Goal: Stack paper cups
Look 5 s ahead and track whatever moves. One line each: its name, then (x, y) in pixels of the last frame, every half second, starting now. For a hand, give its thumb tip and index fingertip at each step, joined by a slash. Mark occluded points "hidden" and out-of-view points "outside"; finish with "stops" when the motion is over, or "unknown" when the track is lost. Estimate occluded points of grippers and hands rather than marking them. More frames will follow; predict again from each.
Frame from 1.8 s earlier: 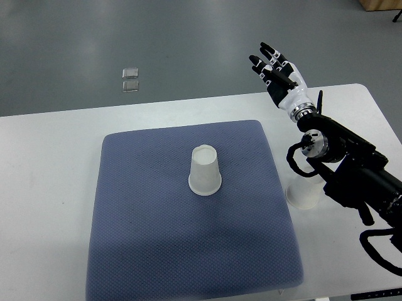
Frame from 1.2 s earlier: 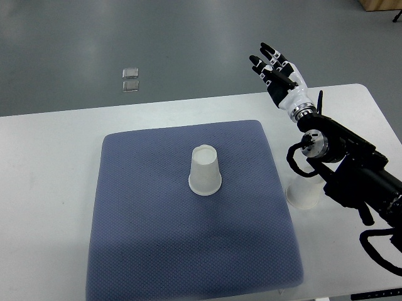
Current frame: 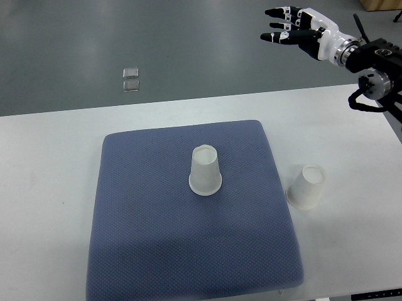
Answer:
five-fingered robot hand: (261, 37)/(266, 12) (273, 94)/(254, 64) (301, 147)/(274, 128) (311, 172)/(283, 154) (316, 183)/(288, 164) (317, 188)/(289, 168) (317, 192)/(290, 172) (317, 195)/(292, 174) (316, 196)/(290, 176) (314, 198)/(289, 179) (311, 200)/(288, 181)

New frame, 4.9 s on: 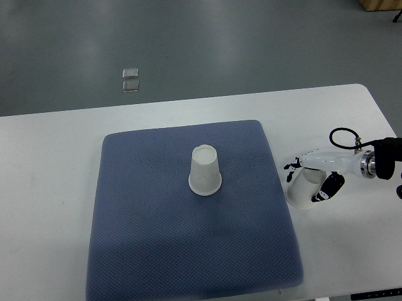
white paper cup: (306, 187) (304, 183) (302, 164) (300, 142) (270, 122) (224, 133) (205, 138) (198, 146) (197, 149) (199, 156) (202, 165)
five-fingered robot hand: (312, 200)/(288, 181) (307, 196)/(288, 178) (305, 177)/(285, 160) (303, 154)/(283, 139) (276, 133)/(251, 121) (231, 144)/(203, 134) (210, 150)/(184, 140) (200, 159)/(175, 150) (199, 163)/(174, 153) (201, 164)/(173, 152) (204, 163)/(172, 147)

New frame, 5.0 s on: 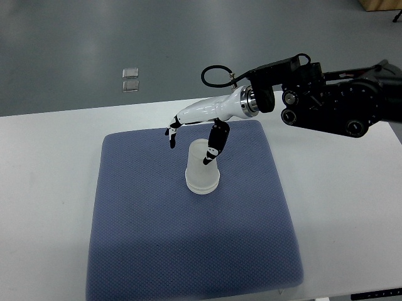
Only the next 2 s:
five-fingered robot hand: (204, 163)/(172, 147) (207, 118)/(187, 93) (213, 69)/(208, 41) (235, 44)/(240, 25) (260, 58)/(261, 45)

